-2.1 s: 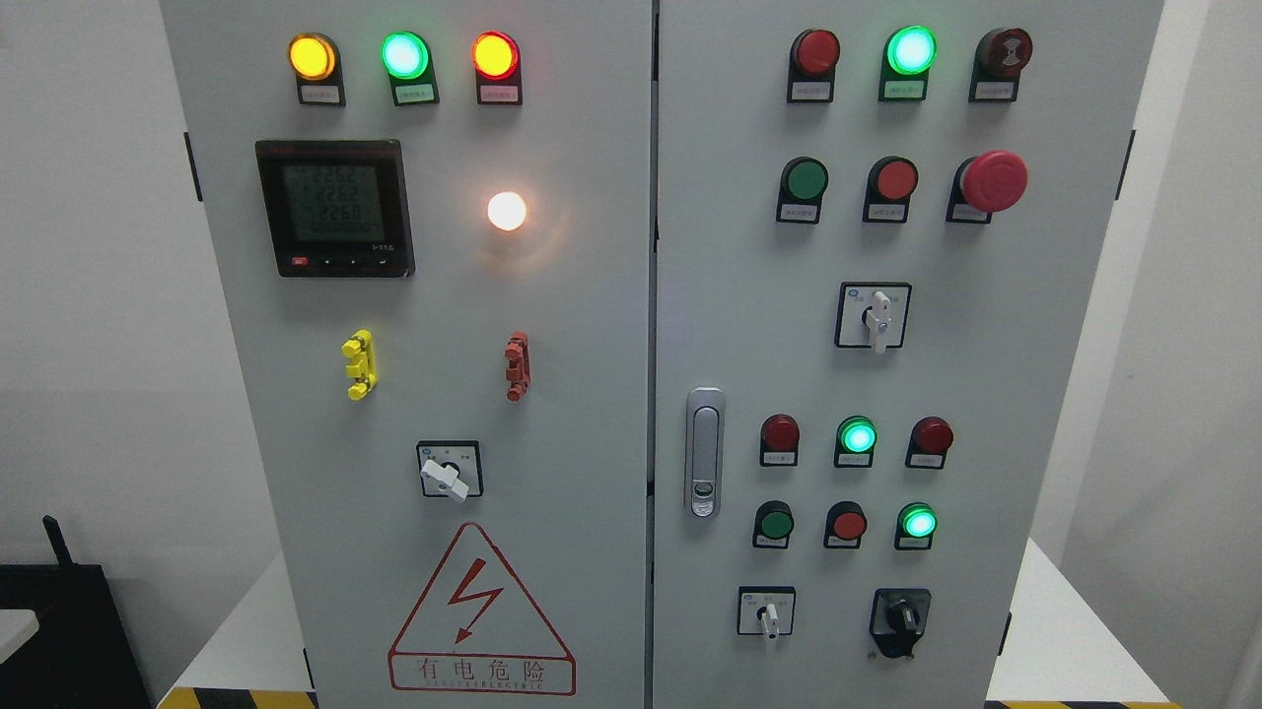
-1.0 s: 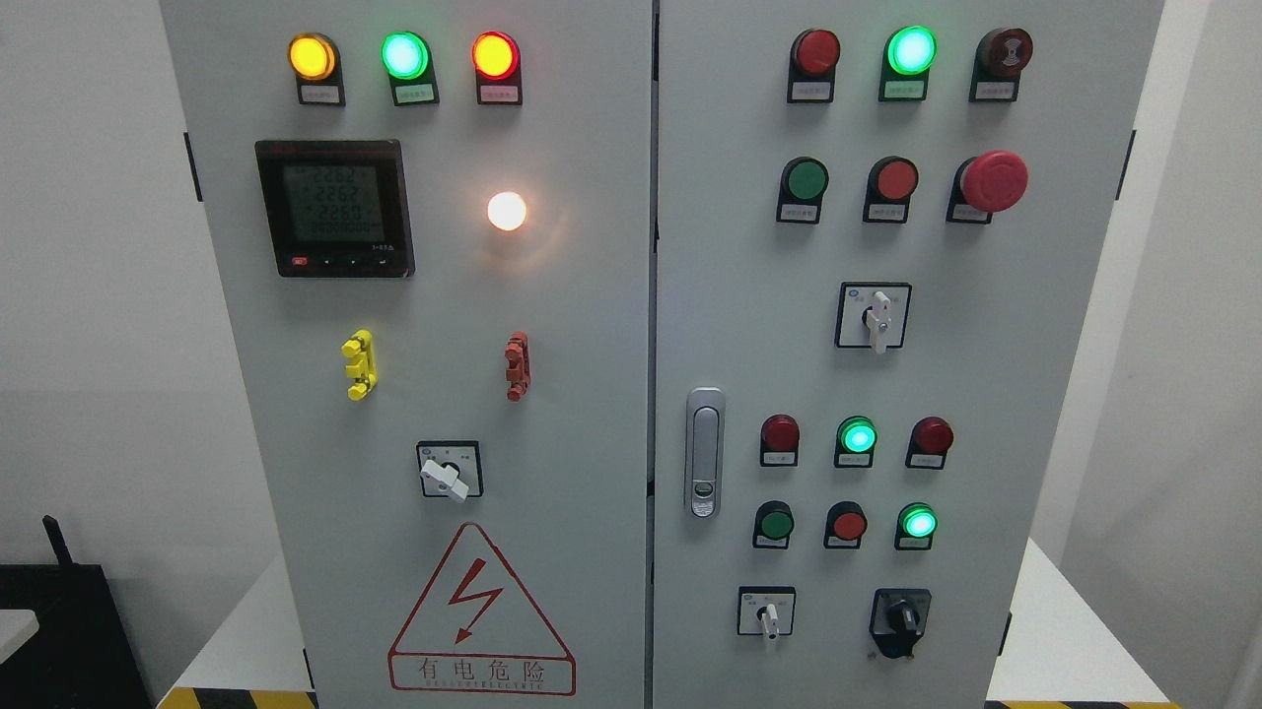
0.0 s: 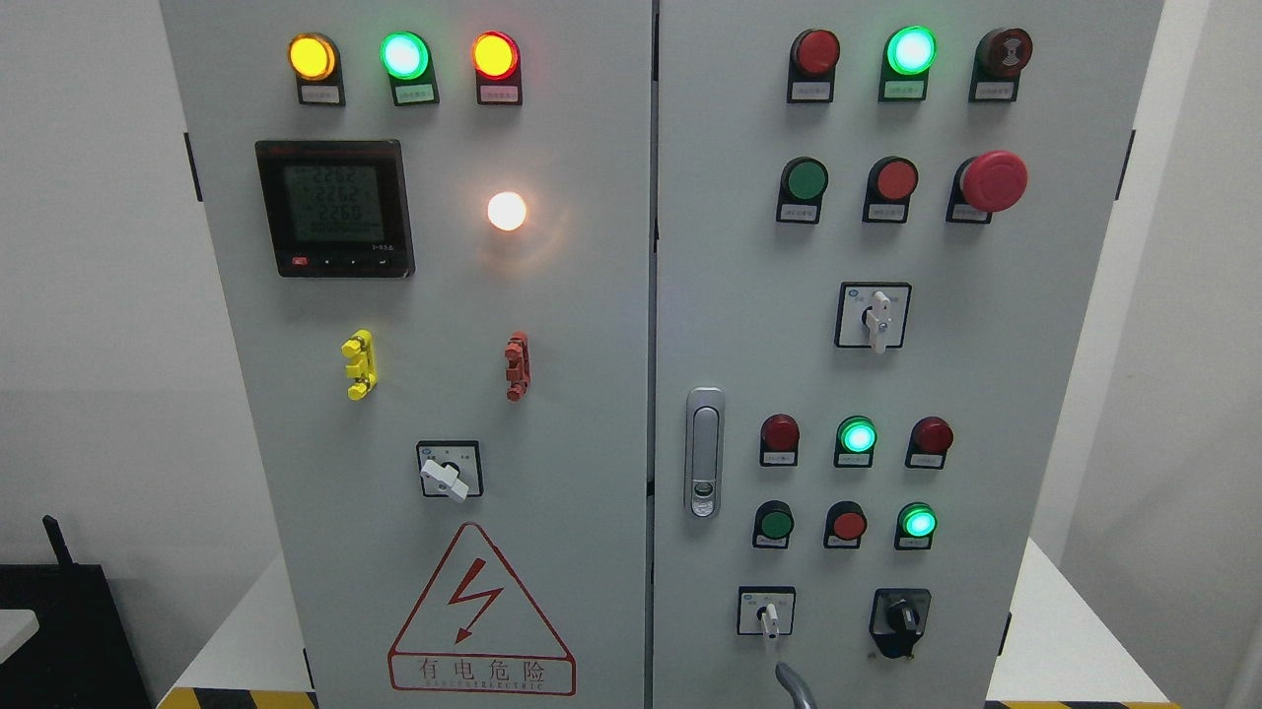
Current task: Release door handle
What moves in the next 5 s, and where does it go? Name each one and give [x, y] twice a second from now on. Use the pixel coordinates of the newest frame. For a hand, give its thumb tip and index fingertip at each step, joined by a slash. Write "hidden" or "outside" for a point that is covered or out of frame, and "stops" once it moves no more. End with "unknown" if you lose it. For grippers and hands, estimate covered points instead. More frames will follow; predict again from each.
grey five-fingered robot hand: [730, 707]/[781, 668] [688, 707]/[738, 646] [670, 701]/[720, 585] [669, 663]/[711, 551] [669, 629]/[705, 521] [672, 614]/[707, 507] stops

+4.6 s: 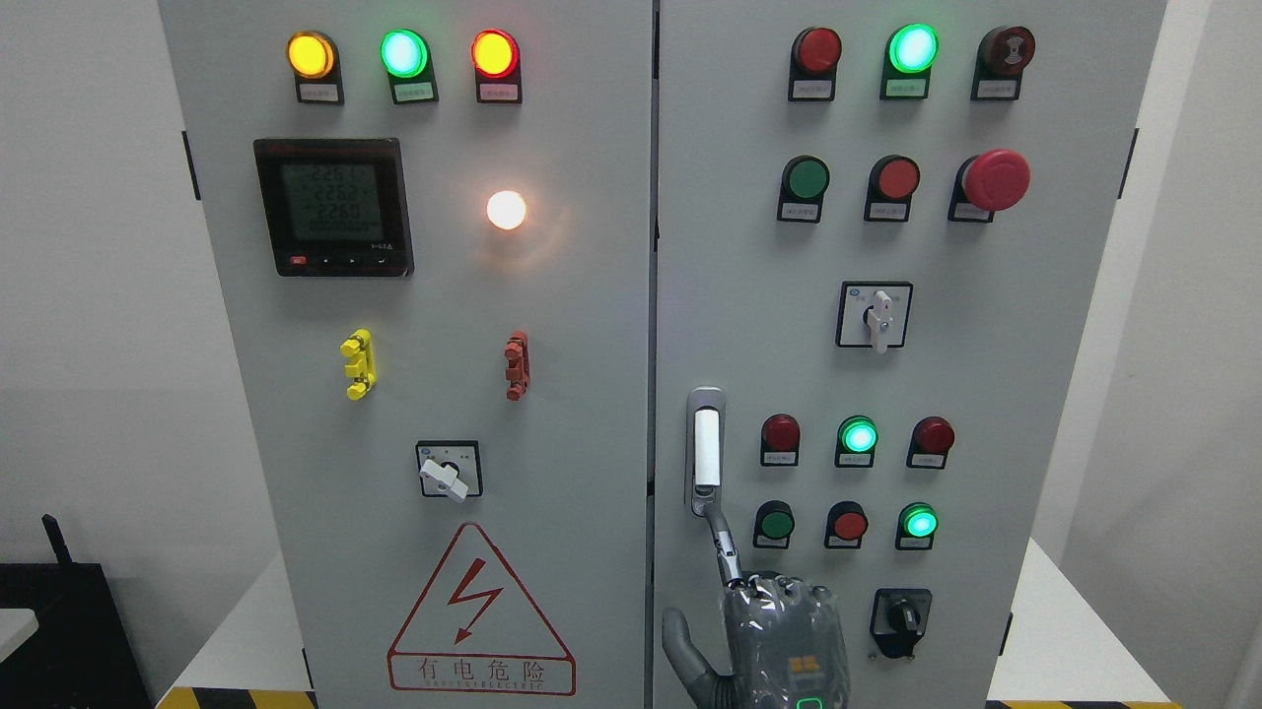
grey five-fingered robot hand: [672, 613]/[708, 504] [671, 603]/[704, 514] [673, 592]/[702, 525] [684, 580]/[717, 551] [693, 553]/[731, 553] [692, 531]/[740, 551] [683, 524]/[741, 559] [673, 508]/[736, 547] [668, 494]/[732, 535] [674, 487]/[735, 529] [682, 483]/[739, 528]

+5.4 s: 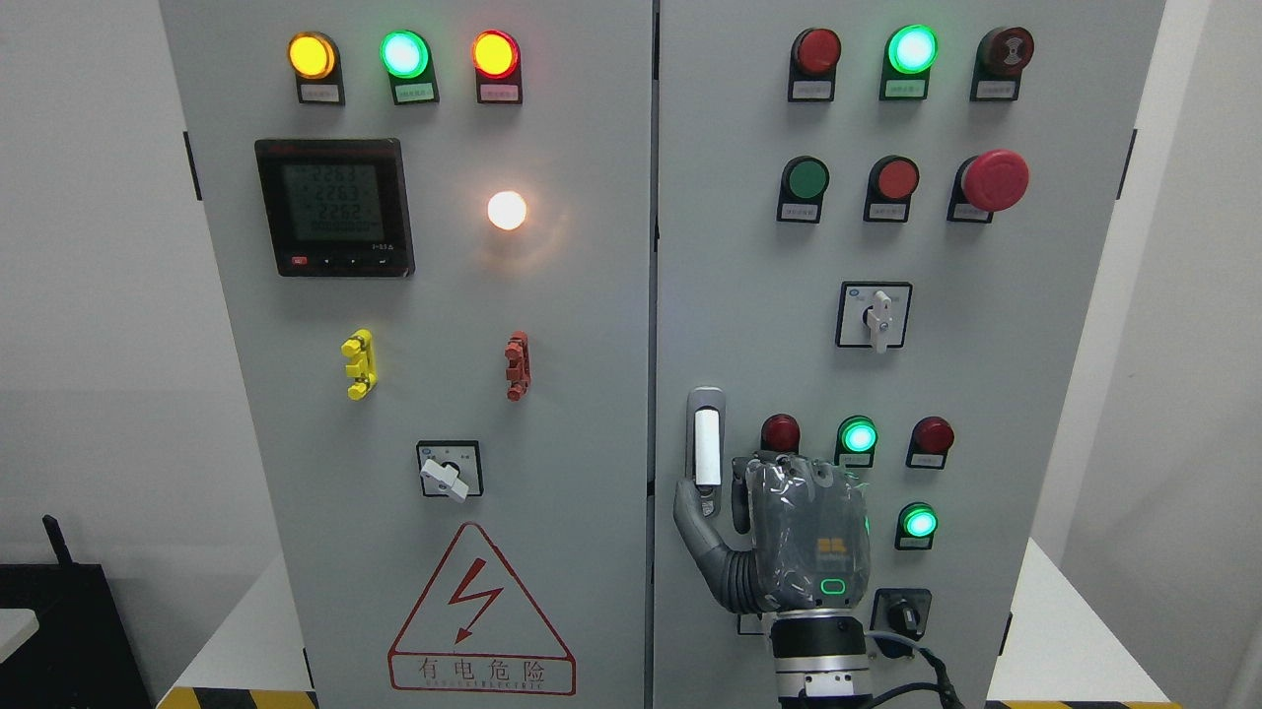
silver door handle lever: [706, 447] [712, 447] [714, 447] [718, 446] [722, 445] [724, 442] [726, 440] [728, 438] stops
grey five-fingered robot hand: [684, 483]/[741, 528] [694, 479]/[747, 530] [700, 479]/[753, 532] [706, 477]/[758, 534] [712, 475]/[763, 536] [720, 471]/[769, 534] [725, 467]/[773, 530] [732, 462]/[778, 524] [740, 456]/[785, 515] [743, 453]/[789, 509] [749, 465]/[795, 521]

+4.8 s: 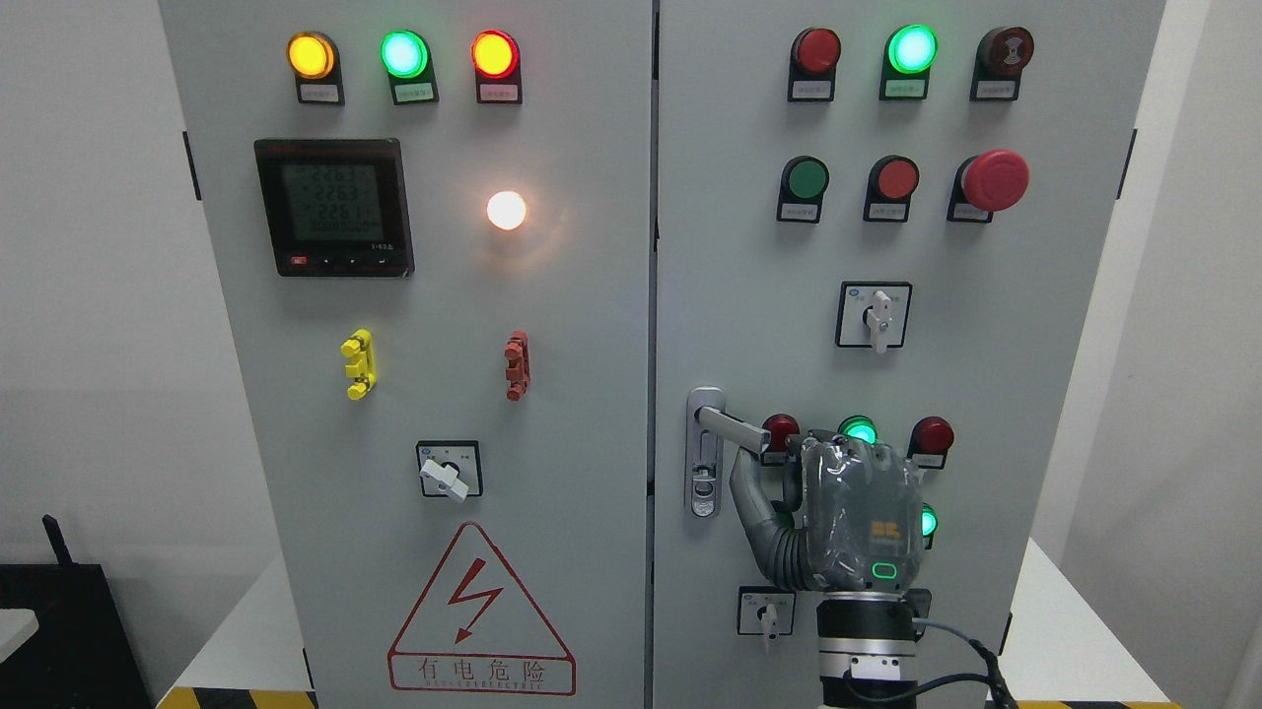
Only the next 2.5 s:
grey five-fingered robot hand: [745, 451]/[791, 506] [755, 486]/[801, 544] [787, 577]/[822, 614] [813, 596]/[853, 555] [836, 581]/[909, 478] [850, 575]/[933, 467]

